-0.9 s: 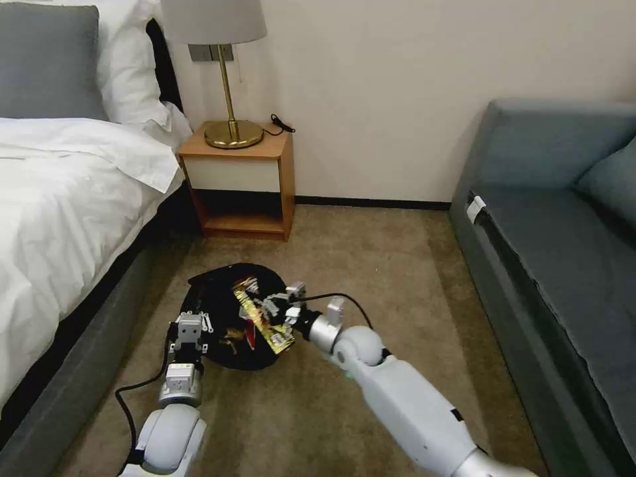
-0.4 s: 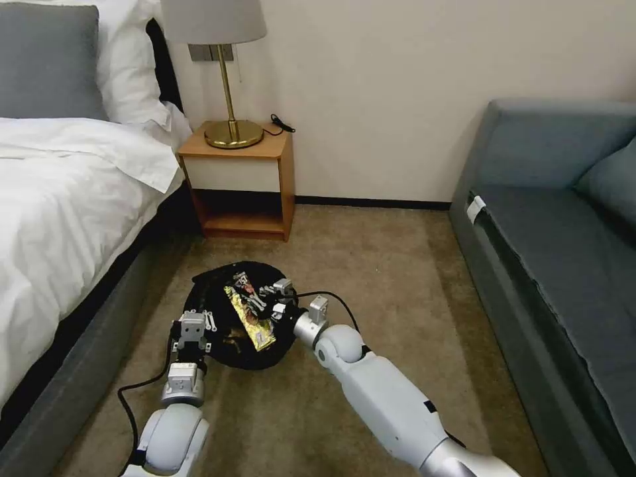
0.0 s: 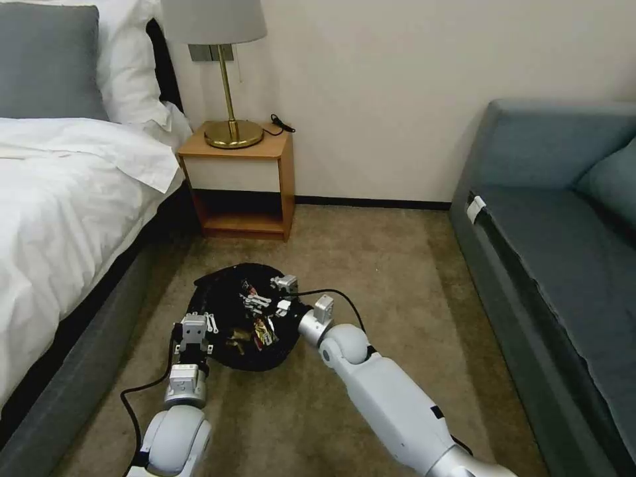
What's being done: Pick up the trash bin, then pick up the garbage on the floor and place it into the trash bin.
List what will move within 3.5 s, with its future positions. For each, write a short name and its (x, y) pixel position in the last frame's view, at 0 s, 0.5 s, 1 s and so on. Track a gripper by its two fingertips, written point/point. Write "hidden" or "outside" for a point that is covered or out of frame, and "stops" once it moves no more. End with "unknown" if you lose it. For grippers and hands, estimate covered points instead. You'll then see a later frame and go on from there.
trash bin with black liner: (244, 317) (240, 315) (238, 312) (234, 316) (229, 320) stops
yellow snack wrapper: (258, 320) (253, 314) (258, 304) (253, 309) (248, 315) stops
red wrapper: (261, 333) (257, 328) (261, 317) (256, 319) (250, 321) stops
robot's left gripper: (203, 296)/(205, 296) (191, 305)/(194, 305) (191, 318)/(193, 317) (186, 314)/(195, 306) (150, 267)/(192, 263) (176, 281)/(228, 287) (178, 287)/(230, 292) (178, 287)/(230, 292)
robot's right gripper: (256, 272)/(236, 286) (317, 248)/(288, 261) (365, 244)/(336, 250) (372, 247)/(343, 254) (400, 253)/(368, 255) (420, 291)/(384, 292) stops

